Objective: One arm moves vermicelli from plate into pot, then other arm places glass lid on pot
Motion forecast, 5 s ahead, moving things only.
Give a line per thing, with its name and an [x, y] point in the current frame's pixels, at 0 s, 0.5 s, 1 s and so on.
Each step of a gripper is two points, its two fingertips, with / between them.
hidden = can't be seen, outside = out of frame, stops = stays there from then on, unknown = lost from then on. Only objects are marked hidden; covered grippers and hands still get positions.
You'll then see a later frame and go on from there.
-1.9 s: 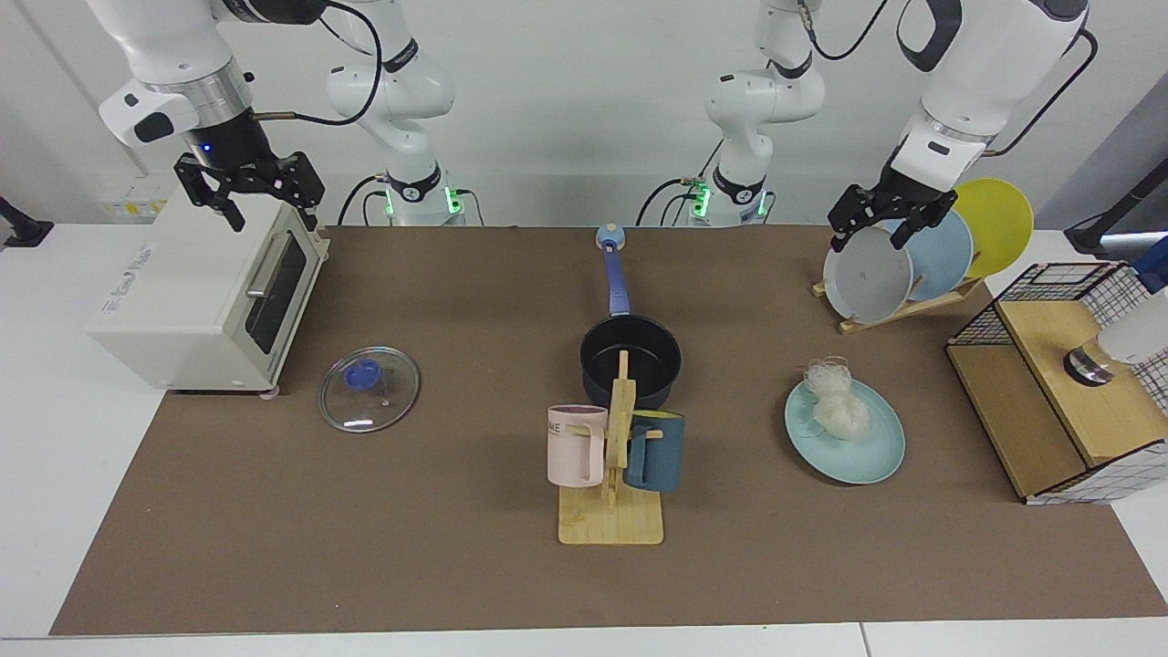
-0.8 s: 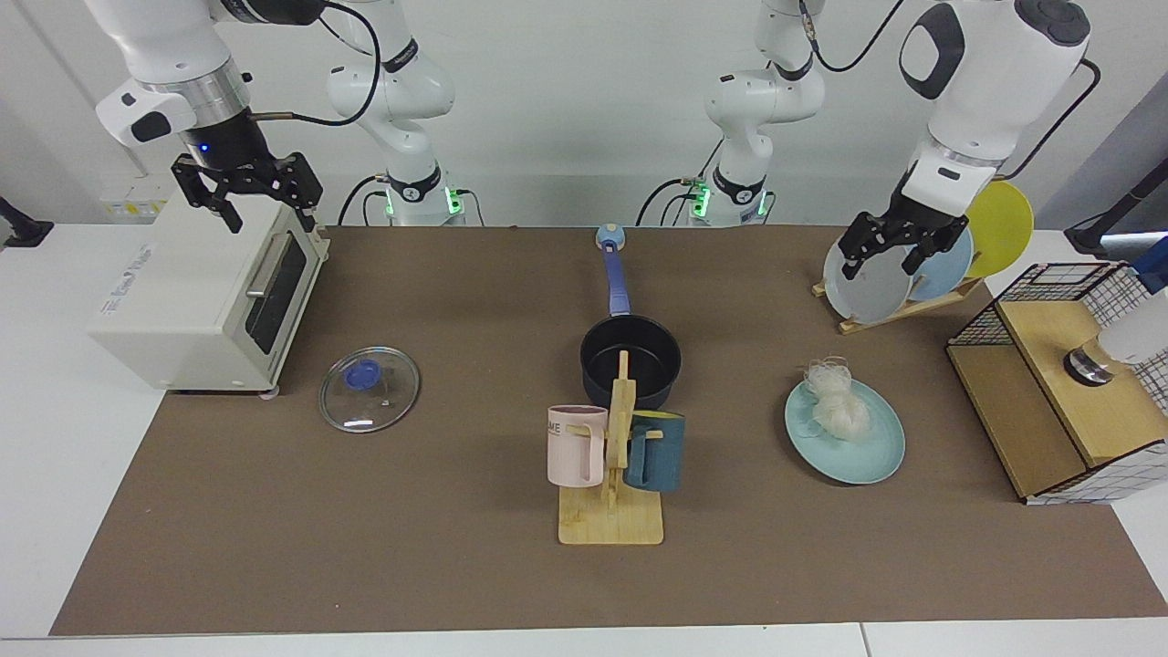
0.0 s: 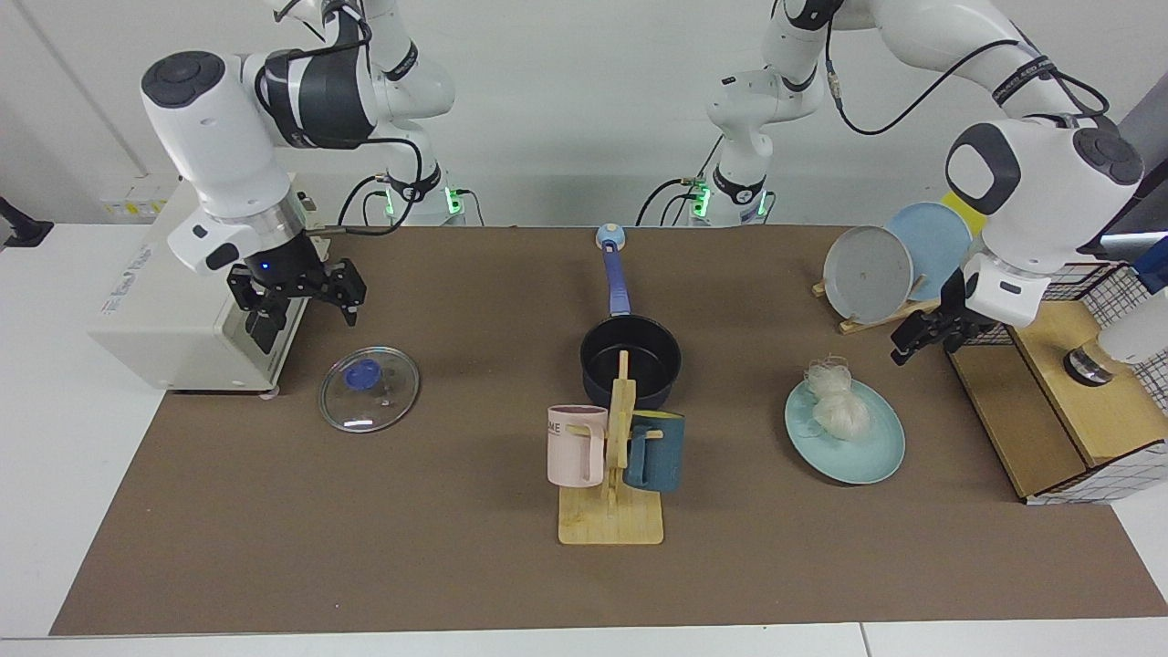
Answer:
white vermicelli bundle: [838, 401] [838, 401] [838, 401] [839, 401] [860, 388] [860, 323] [773, 307] [691, 308] [647, 333] [644, 357] [643, 365]
glass lid with blue knob: [369, 389] [369, 389] [369, 389] [369, 389] [369, 389] [365, 390] [364, 389] [356, 382] [344, 350] [352, 337] [380, 334]
robot's left gripper: [898, 361]/[945, 349] [861, 403]/[902, 388] [820, 407]/[861, 392] [818, 419]/[854, 403] [843, 404]/[860, 396] [843, 338]/[861, 330] [763, 292]/[782, 285] [669, 311]/[690, 307] [626, 334]/[646, 329] [622, 359]/[641, 353] [616, 368]/[645, 359]
robot's right gripper: [287, 327]/[352, 324] [316, 376]/[374, 372] [336, 385]/[389, 382] [335, 388]/[386, 382] [333, 385]/[384, 377] [337, 381]/[383, 375] [357, 377]/[380, 373] [346, 377]/[370, 373] [334, 335]/[360, 331] [340, 325]/[366, 321] [370, 323]/[396, 319]

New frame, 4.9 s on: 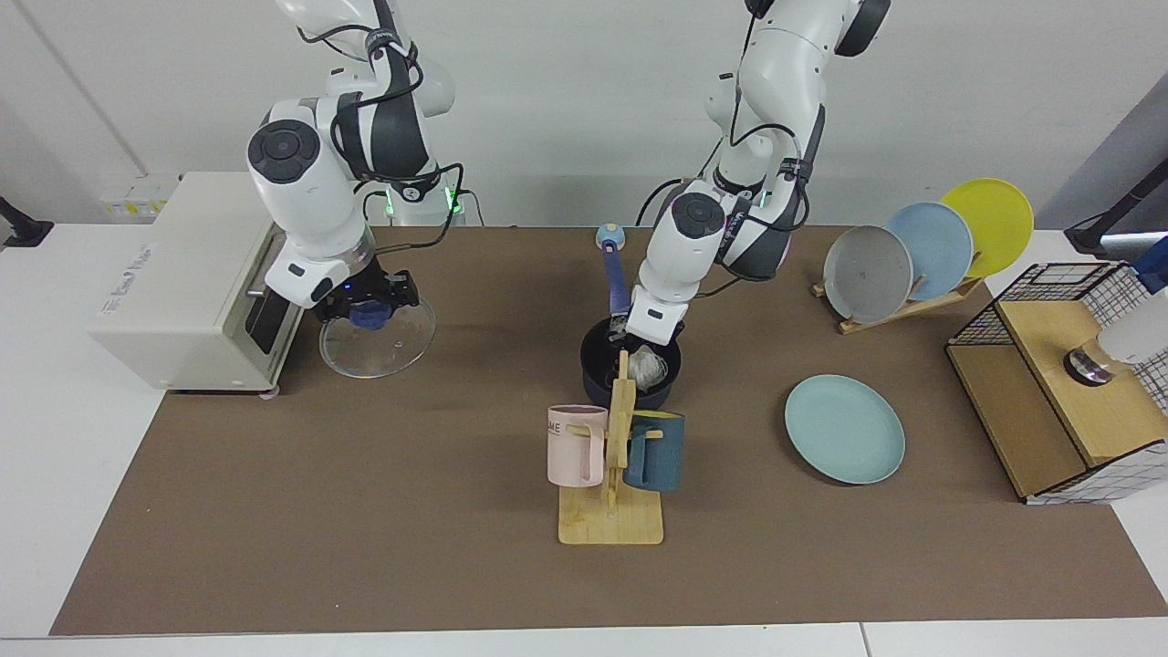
glass lid with blue knob: [376, 334] [400, 332] [456, 319] [559, 304] [620, 324] [633, 360] stops
robot's left gripper: [620, 368]/[644, 360] [636, 362]/[680, 345] [754, 336]/[803, 318] [861, 266]/[914, 258] [855, 252]/[911, 248] stops
robot's right gripper: [364, 324]/[389, 319] [382, 322]/[407, 317] [447, 310]/[472, 308] [556, 284]/[579, 284] [617, 317]/[640, 318] [623, 348]/[646, 350] stops

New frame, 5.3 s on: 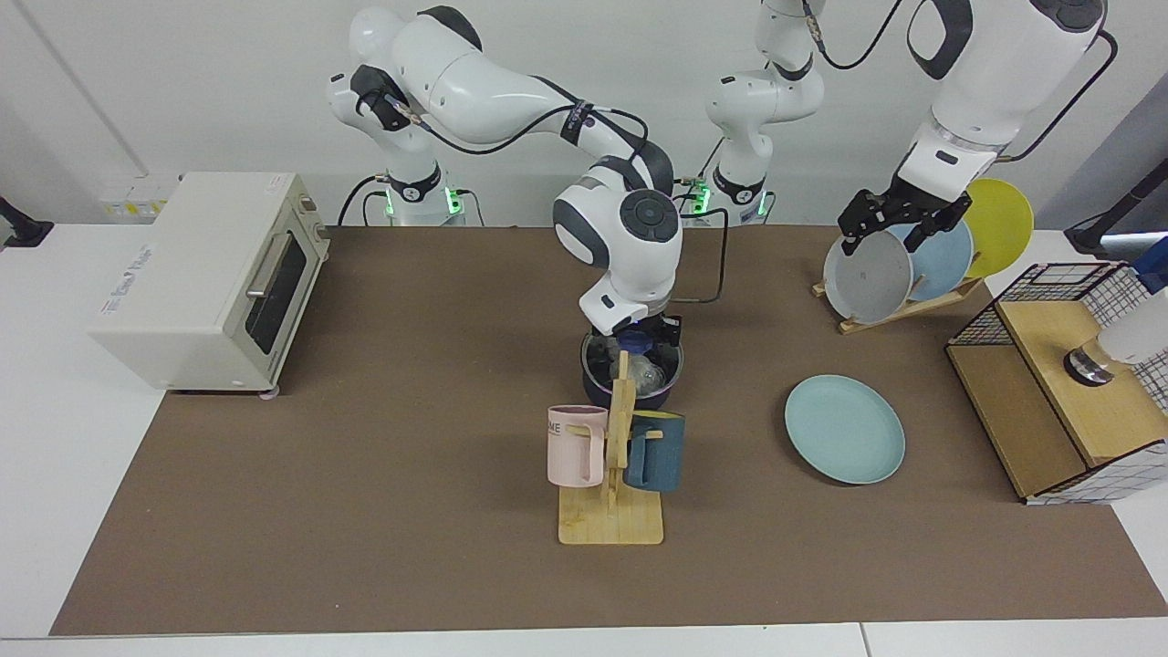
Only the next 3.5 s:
robot's right gripper: [623, 345]/[645, 348] [609, 341]/[658, 349] [613, 323]/[668, 327] [519, 313]/[581, 314] [374, 294]/[440, 298] [283, 262]/[352, 265] [223, 234]/[290, 238] [236, 220]/[301, 223]

